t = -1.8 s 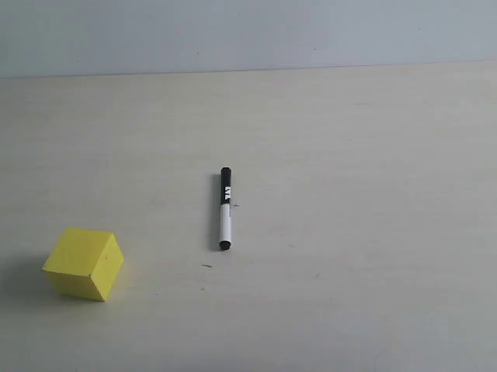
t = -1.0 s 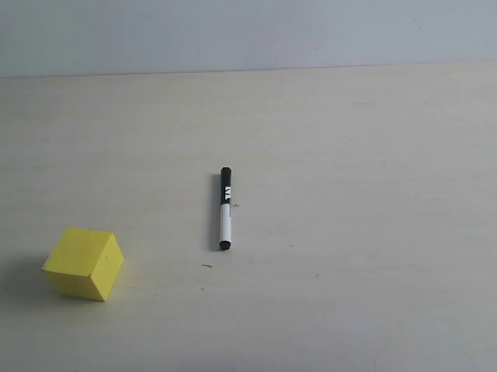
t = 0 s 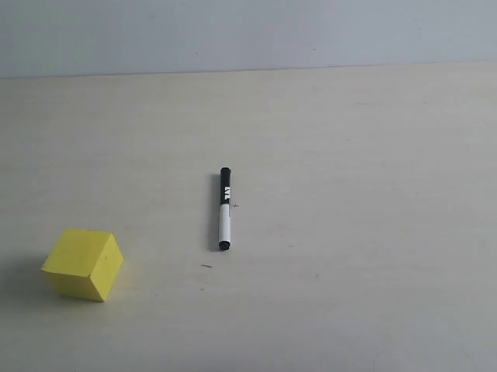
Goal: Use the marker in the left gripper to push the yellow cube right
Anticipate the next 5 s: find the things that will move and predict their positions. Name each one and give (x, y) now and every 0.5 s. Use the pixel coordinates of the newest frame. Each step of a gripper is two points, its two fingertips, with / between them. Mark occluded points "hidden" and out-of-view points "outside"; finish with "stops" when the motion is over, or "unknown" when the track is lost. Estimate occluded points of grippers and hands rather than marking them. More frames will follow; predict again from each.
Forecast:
black and white marker: (225, 208) (225, 208) (225, 208) (225, 208) (226, 209) (214, 197) (143, 134) hidden hidden hidden (2, 273)
robot's left gripper: outside outside (167, 165)/(167, 165) (208, 193)/(231, 200) (209, 227)/(240, 235) (222, 233)/(236, 236) (158, 137)/(174, 148) outside outside outside outside

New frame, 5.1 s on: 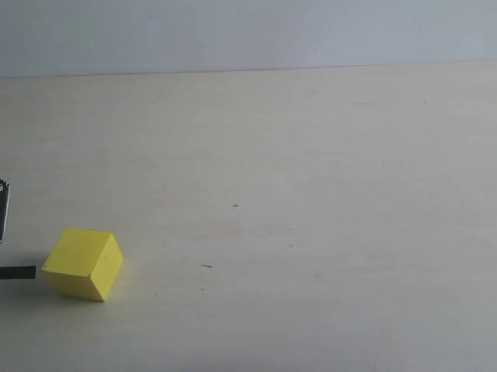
black and white marker: (2, 273) (3, 252) (7, 253) (13, 260) (3, 274) (34, 260) (61, 236) (70, 249) (78, 261) (92, 269) (129, 258)
yellow cube: (83, 263) (83, 263) (93, 264) (105, 266) (114, 267) (126, 264) (170, 262) (192, 268) (213, 275) (236, 277) (265, 265)
robot's left gripper: outside outside outside outside outside (6, 259)/outside (33, 235)/(29, 252) (40, 253)/(35, 271) (104, 255)/(100, 272) (55, 275)/(50, 293) (147, 248)/(145, 266)

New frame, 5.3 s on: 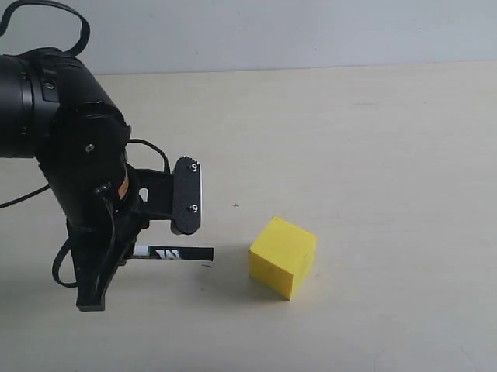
black and white marker: (151, 252) (186, 253) (179, 261) (207, 271) (198, 271) (238, 264) (243, 262) (237, 260) (240, 264) (262, 266) (304, 277)
yellow cube: (283, 257) (283, 257) (291, 261) (309, 262) (313, 263) (337, 263) (353, 264) (364, 265) (374, 266) (395, 264) (408, 263)
robot's left gripper: (119, 249)/(116, 267) (163, 252)/(161, 269) (154, 267)/(151, 286) (193, 259)/(191, 277) (157, 272)/(154, 290) (210, 252)/(208, 269) (172, 259)/(171, 277) (228, 271)/(227, 289) (211, 262)/(210, 280) (269, 263)/(270, 281) (276, 265)/(277, 283)

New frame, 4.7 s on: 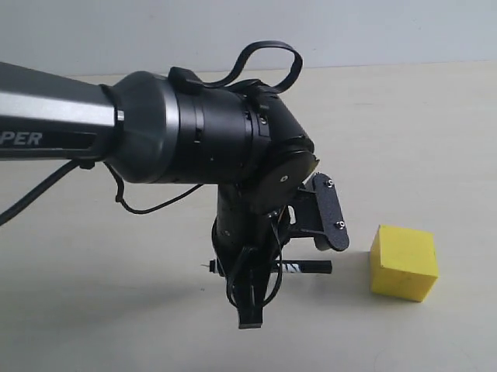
black and white marker: (271, 267) (325, 284) (266, 225) (231, 194) (235, 203) (237, 212) (231, 225) (226, 237) stops
robot's left gripper: (243, 266)/(243, 284) (294, 279)/(295, 298) (235, 257)/(237, 276) (190, 218)/(206, 223) (230, 231)/(247, 231) (231, 234)/(248, 233) (230, 236)/(246, 235) (221, 263)/(237, 263) (221, 267)/(237, 266) (210, 268)/(244, 267) (198, 260)/(253, 263)

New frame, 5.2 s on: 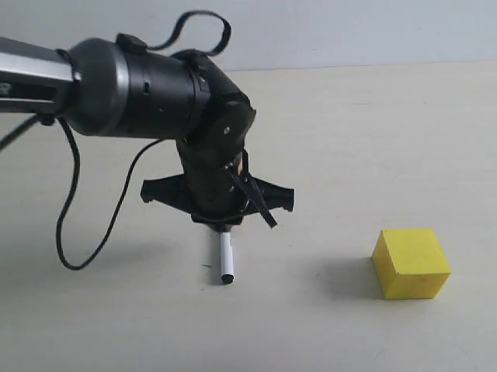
robot's left gripper: (222, 229)/(230, 229) (260, 164)/(261, 164) (172, 158)/(173, 159) (34, 156)/(35, 157) outside outside outside outside outside outside outside

